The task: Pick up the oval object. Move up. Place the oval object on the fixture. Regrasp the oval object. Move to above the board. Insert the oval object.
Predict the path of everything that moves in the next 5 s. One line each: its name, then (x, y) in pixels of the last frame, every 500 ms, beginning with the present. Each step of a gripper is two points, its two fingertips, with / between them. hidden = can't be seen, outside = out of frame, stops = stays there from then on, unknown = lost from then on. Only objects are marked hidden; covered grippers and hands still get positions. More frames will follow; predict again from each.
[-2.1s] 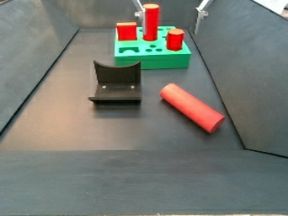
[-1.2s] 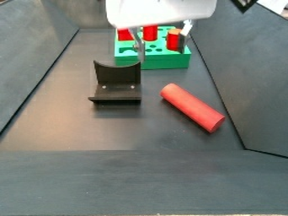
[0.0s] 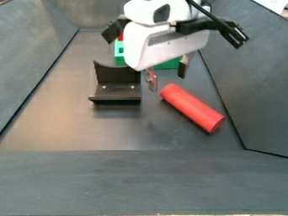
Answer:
red oval peg: (193, 108) (193, 108) (193, 108) (193, 108) (194, 108) (195, 106) (196, 97) (201, 81) (208, 61) (209, 35) (178, 11)
gripper: (155, 90)/(179, 78) (158, 102)/(181, 90) (158, 104)/(180, 92) (163, 103)/(176, 95) (167, 100)/(177, 95) (166, 101)/(176, 96) (167, 90)/(177, 85) (168, 78)/(178, 73) (170, 57)/(182, 52) (172, 33)/(185, 30) (146, 3)/(163, 3)

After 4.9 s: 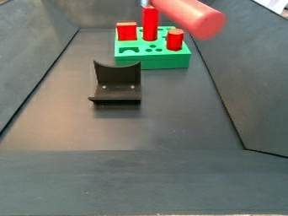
red oval peg: (185, 11) (148, 8) (140, 13) (128, 30) (118, 32) (121, 33) (121, 38) (121, 58) (120, 62) (120, 65) (120, 67)
gripper: (150, 5)/(167, 5) outside/(151, 2) (131, 2)/(150, 5) (120, 16)/(136, 17) (110, 15)/(126, 15) (111, 12)/(127, 12) (111, 15)/(127, 14) (113, 40)/(127, 40) (113, 49)/(127, 49) (104, 49)/(135, 49) (100, 27)/(134, 28)

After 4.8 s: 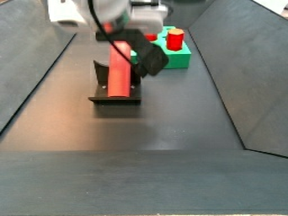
gripper: (101, 36)/(134, 37) (97, 9)/(133, 10) (113, 8)/(149, 9) (132, 7)/(168, 10) (148, 30)/(179, 36) (150, 41)/(175, 49) (152, 43)/(171, 51) (155, 45)/(166, 51) (158, 47)/(162, 49) (149, 48)/(150, 49) (139, 48)/(137, 48)

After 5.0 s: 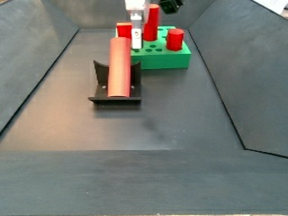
gripper: (139, 48)/(137, 48) (130, 48)/(127, 48) (123, 48)/(118, 48) (119, 48)/(114, 48) stops

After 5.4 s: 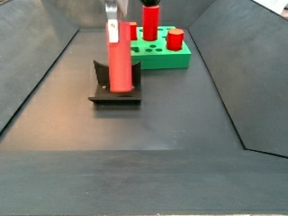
red oval peg: (120, 57) (122, 31) (123, 10) (130, 1) (140, 0) hidden hidden hidden hidden hidden hidden
gripper: (116, 43)/(115, 42) (118, 12)/(117, 7) outside outside outside outside outside outside outside outside outside

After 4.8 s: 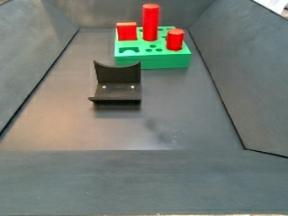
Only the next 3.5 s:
red oval peg: hidden hidden hidden (153, 0) (153, 1) (149, 4) (147, 6) (148, 10)

